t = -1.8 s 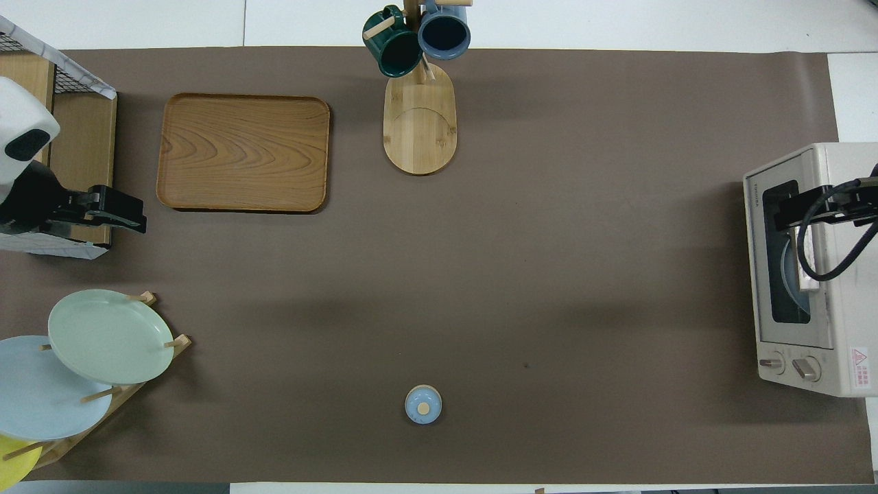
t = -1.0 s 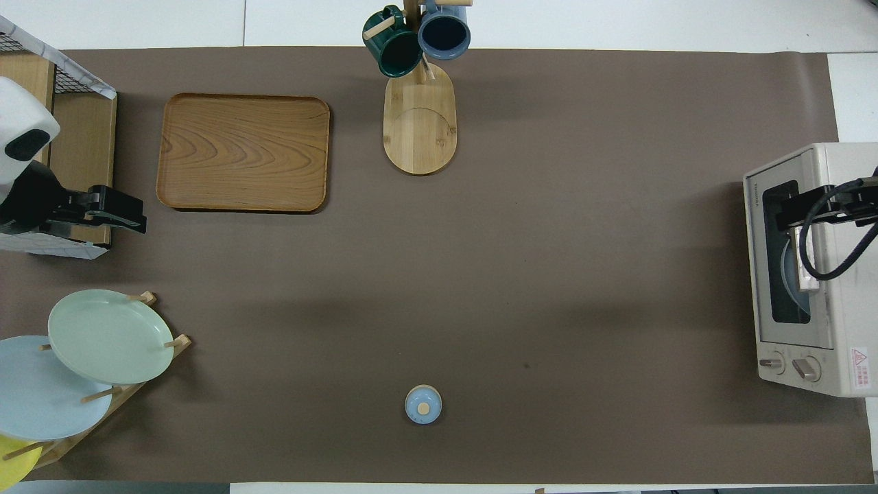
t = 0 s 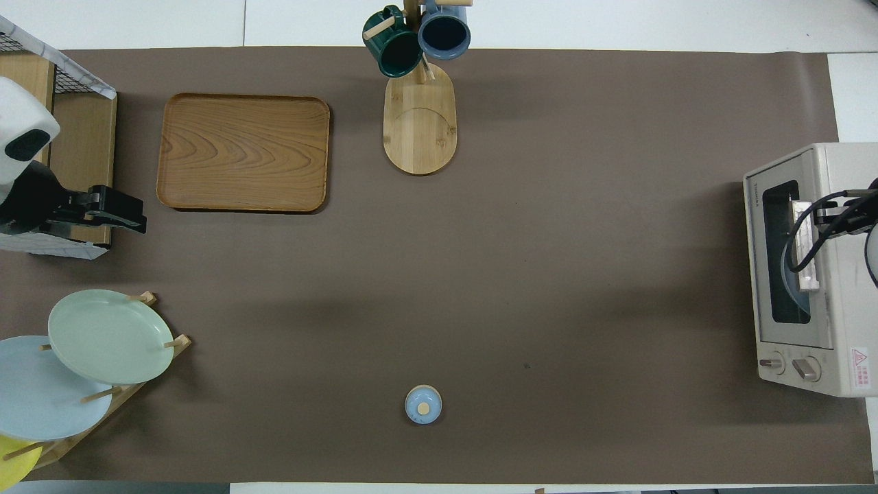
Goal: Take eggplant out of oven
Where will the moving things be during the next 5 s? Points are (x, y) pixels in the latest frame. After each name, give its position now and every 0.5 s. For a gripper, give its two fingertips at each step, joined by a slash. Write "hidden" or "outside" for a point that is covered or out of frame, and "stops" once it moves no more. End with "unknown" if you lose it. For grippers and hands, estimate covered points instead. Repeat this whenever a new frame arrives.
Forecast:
toaster oven door: (790, 251) (790, 251) (790, 251) (778, 252) (746, 253) (729, 255) (715, 257) stops
robot's right gripper: (825, 230)/(824, 230) (810, 240)/(809, 240) (805, 246)/(804, 246) (778, 244)/(778, 244) (716, 244)/(715, 244) (678, 241)/(678, 241) (659, 241)/(658, 241) (646, 237)/(646, 237) (685, 248)/(656, 246) (727, 268)/(696, 267) (732, 271)/(705, 274)

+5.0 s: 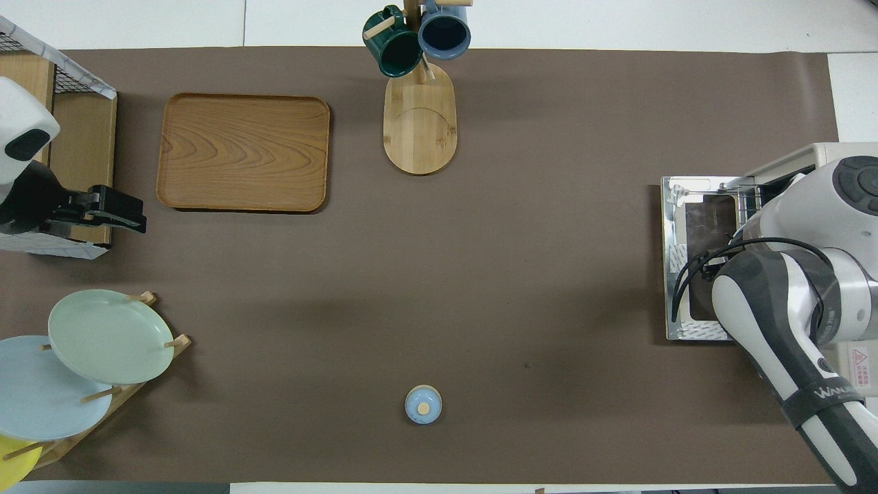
light blue plate: hidden (777, 262) (772, 259) hidden (520, 261) (437, 271) (422, 262) stops
dark purple eggplant: hidden hidden hidden hidden (525, 264) (438, 274) (421, 263) hidden (421, 263) stops
robot's left gripper: (136, 223)/(65, 227) (136, 223)/(65, 227) (136, 223)/(65, 227) (136, 223)/(65, 227) (136, 223)/(65, 227) (136, 223)/(65, 227) (136, 223)/(65, 227) (136, 223)/(65, 227) (139, 221)/(68, 225) (240, 209)/(173, 226) (388, 214)/(333, 237)
robot's right gripper: (732, 271)/(707, 273) (730, 273)/(714, 275) (722, 272)/(721, 272) (618, 262)/(616, 263) (447, 259)/(446, 259) (389, 268)/(388, 268) (375, 255)/(369, 254) (437, 220)/(433, 220) (592, 219)/(587, 219) (637, 247)/(633, 247) (653, 250)/(648, 250)

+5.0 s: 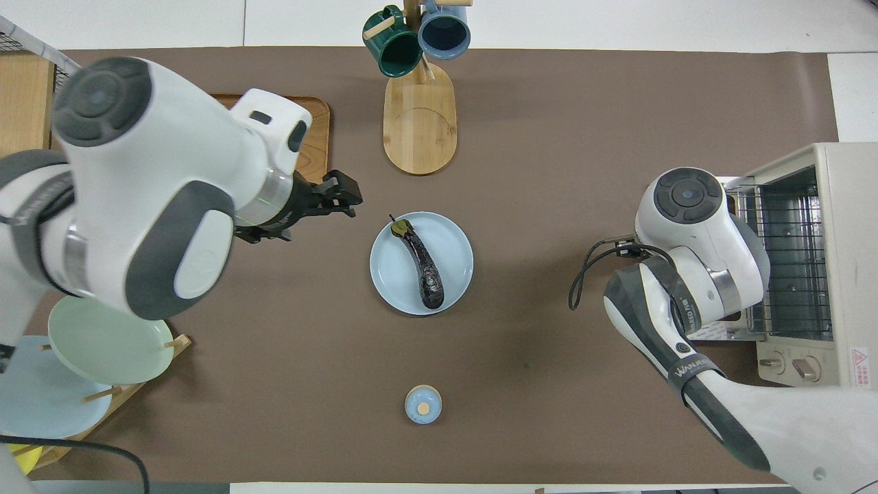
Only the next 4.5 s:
toaster oven door: (711, 258) (711, 258) (712, 258) hidden (755, 252) (790, 251) stops
dark purple eggplant: (421, 263) (421, 263) (421, 263) (417, 255) (372, 208) (241, 154) (221, 148) (234, 142) stops
robot's left gripper: (396, 216)/(342, 239) (446, 264)/(401, 285) (452, 276)/(409, 296) (437, 277)/(418, 286) (387, 221)/(365, 230) (255, 174)/(231, 177) (236, 164)/(215, 162) (244, 161)/(220, 158) (222, 139)/(171, 138) (149, 160)/(82, 163)
robot's right gripper: (653, 249)/(649, 250) (657, 250)/(653, 251) (667, 249)/(663, 250) (702, 245)/(697, 246) (745, 242)/(739, 244) (793, 241)/(782, 244) (804, 250)/(792, 253) (807, 256)/(794, 259) (819, 235)/(769, 243) (841, 212)/(769, 220)

